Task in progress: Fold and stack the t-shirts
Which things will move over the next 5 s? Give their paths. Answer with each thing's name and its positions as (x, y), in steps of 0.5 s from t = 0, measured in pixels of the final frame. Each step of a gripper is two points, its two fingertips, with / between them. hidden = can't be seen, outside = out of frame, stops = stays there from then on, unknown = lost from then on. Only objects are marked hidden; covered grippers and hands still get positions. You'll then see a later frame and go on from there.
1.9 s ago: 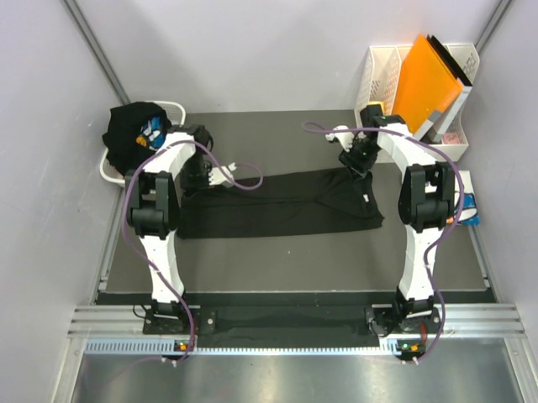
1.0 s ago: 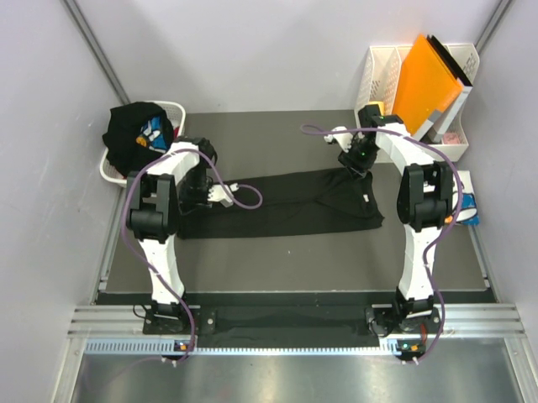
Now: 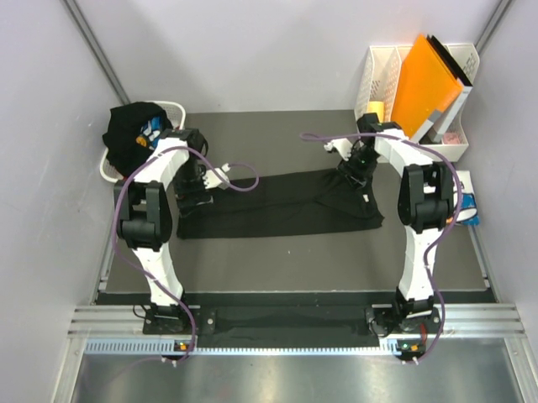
robot's left gripper: (179, 195)/(184, 216) (183, 191)/(190, 213) (184, 191)/(191, 213) (185, 191)/(192, 213) (186, 191)/(193, 213) (186, 191)/(193, 213) (186, 192)/(191, 214) (186, 192)/(191, 214) (186, 190)/(190, 212) (185, 175)/(194, 197) (188, 167)/(201, 185)
robot's right gripper: (355, 188)/(361, 179) (348, 184)/(352, 176) (345, 192)/(348, 186) (345, 189)/(345, 189) (347, 192)/(347, 192) (335, 211)/(335, 210) (334, 224)/(334, 224) (325, 230)/(325, 229) (326, 227)/(325, 215) (349, 169)/(353, 164) (351, 169)/(355, 163)

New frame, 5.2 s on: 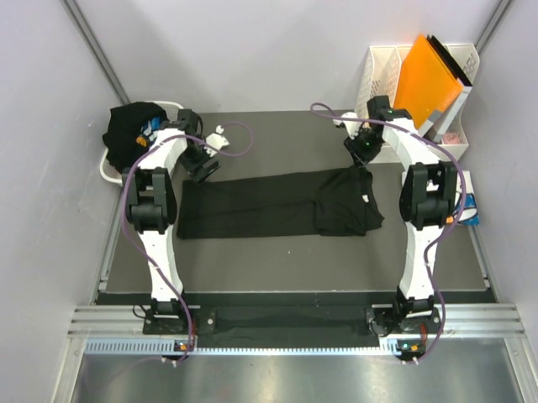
robot's left gripper: (189, 167)/(201, 184) (190, 173)/(196, 186) (184, 174)/(186, 187) (185, 182)/(185, 182) (185, 186)/(185, 186) (185, 186)/(185, 186) (183, 187)/(183, 187) (180, 187)/(180, 187) (179, 187)/(179, 187) (177, 181)/(178, 187) (183, 173)/(185, 180)
robot's right gripper: (356, 167)/(361, 162) (356, 169)/(361, 165) (357, 169)/(361, 165) (358, 169)/(362, 165) (357, 174)/(362, 170) (357, 170)/(357, 170) (363, 171)/(364, 171) (369, 174)/(369, 174) (371, 177)/(372, 177) (374, 182)/(381, 171) (375, 178)/(380, 170)

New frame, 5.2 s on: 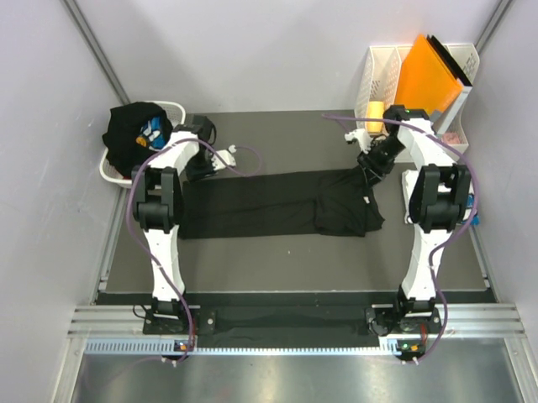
robot's left gripper: (190, 175)/(192, 183) (208, 176)/(209, 184) (209, 176)/(210, 184) (210, 176)/(211, 184) (211, 176)/(212, 184) (210, 180)/(211, 183) (210, 181)/(211, 183) (210, 180)/(211, 183) (210, 178)/(211, 183) (209, 173)/(210, 184) (206, 162)/(210, 185)
robot's right gripper: (370, 187)/(374, 181) (359, 199)/(362, 195) (359, 202)/(362, 199) (361, 198)/(365, 194) (362, 197)/(362, 196) (371, 199)/(371, 199) (374, 197)/(374, 197) (379, 208)/(382, 204) (363, 214)/(364, 208) (346, 224)/(346, 219) (342, 238)/(342, 233)

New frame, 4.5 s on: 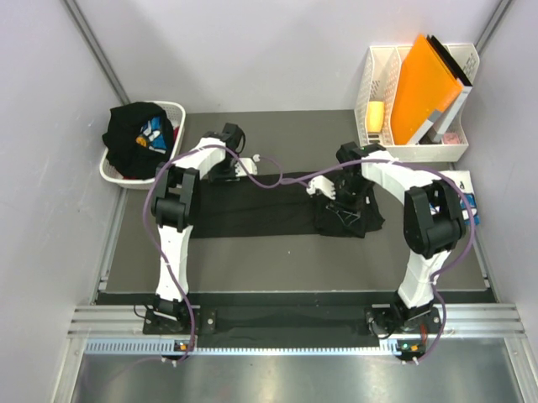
robot's left gripper: (210, 175)/(210, 184) (206, 162)/(210, 185) (206, 163)/(210, 185) (206, 163)/(209, 185) (206, 163)/(209, 185) (206, 163)/(209, 185) (206, 163)/(209, 185) (205, 163)/(209, 185) (205, 162)/(209, 185) (194, 158)/(202, 180) (204, 169)/(206, 179)
robot's right gripper: (346, 224)/(346, 219) (342, 237)/(342, 233) (341, 235)/(341, 233) (342, 232)/(342, 232) (343, 230)/(343, 225) (344, 231)/(344, 227) (345, 230)/(345, 230) (344, 231)/(344, 231) (343, 240)/(342, 230) (345, 215)/(347, 205) (347, 197)/(352, 185)

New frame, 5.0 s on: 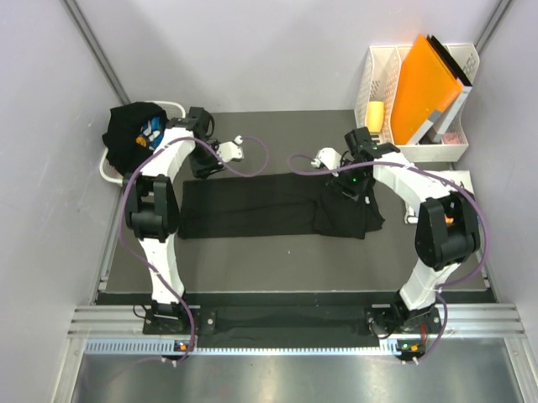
black t-shirt: (285, 205) (285, 205) (285, 205) (285, 205) (285, 205) (282, 205) (276, 206) (269, 208) (265, 205) (263, 202) (266, 197)
robot's left gripper: (204, 169)/(205, 179) (206, 176)/(206, 176) (209, 171)/(209, 171) (213, 169)/(213, 169) (214, 170)/(214, 170) (221, 186)/(221, 186) (219, 198)/(219, 198) (222, 214)/(222, 214) (237, 207)/(237, 207) (243, 204)/(243, 204) (227, 199)/(227, 199)
robot's right gripper: (347, 197)/(352, 185) (352, 187)/(352, 187) (361, 212)/(361, 212) (365, 239)/(365, 238) (364, 241)/(364, 241) (361, 229)/(362, 229) (353, 214)/(353, 214) (344, 196)/(344, 196) (330, 166)/(330, 166) (324, 157)/(324, 156) (345, 173)/(345, 173)

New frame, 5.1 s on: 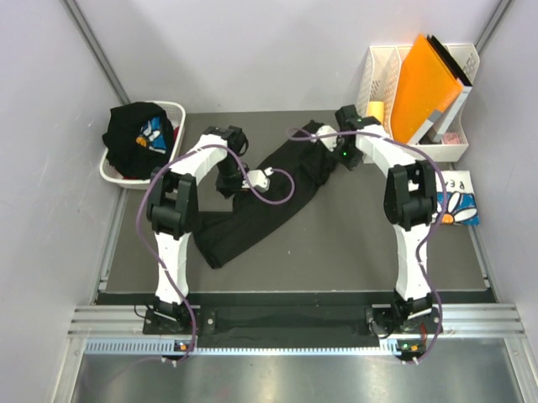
robot's left gripper: (228, 199)/(228, 199) (235, 194)/(235, 194) (221, 201)/(221, 201) (209, 223)/(209, 223) (205, 219)/(205, 219) (208, 216)/(208, 216) (202, 215)/(202, 215) (189, 217)/(189, 217) (194, 215)/(194, 215) (198, 214)/(198, 214) (200, 213)/(200, 213)
robot's right gripper: (349, 169)/(349, 169) (336, 151)/(336, 151) (328, 158)/(328, 158) (327, 158)/(328, 158) (326, 160)/(326, 160) (325, 160)/(325, 160) (325, 160)/(325, 160) (327, 155)/(327, 155) (335, 140)/(335, 140) (324, 142)/(324, 142) (326, 151)/(326, 151)

